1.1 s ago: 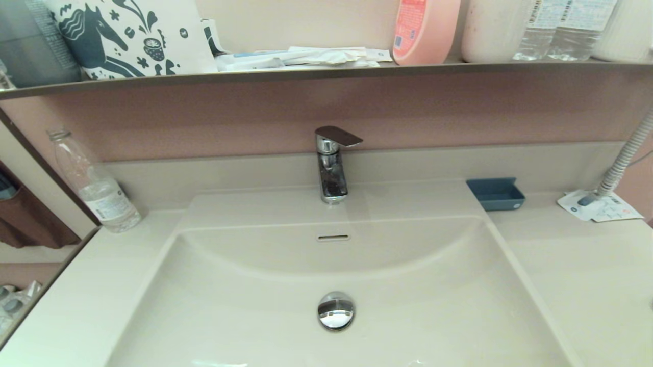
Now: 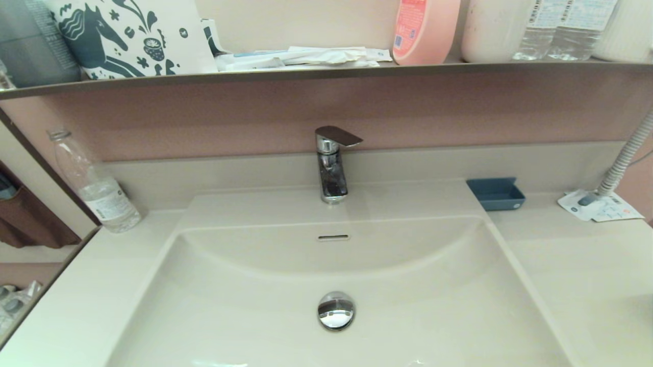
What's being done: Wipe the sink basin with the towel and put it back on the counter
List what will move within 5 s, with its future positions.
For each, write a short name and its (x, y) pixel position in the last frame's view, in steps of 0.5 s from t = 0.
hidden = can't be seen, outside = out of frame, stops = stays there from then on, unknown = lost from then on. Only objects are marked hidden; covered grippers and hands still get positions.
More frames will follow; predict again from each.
orange and gray towel: hidden hidden (647, 306) (643, 291) stops

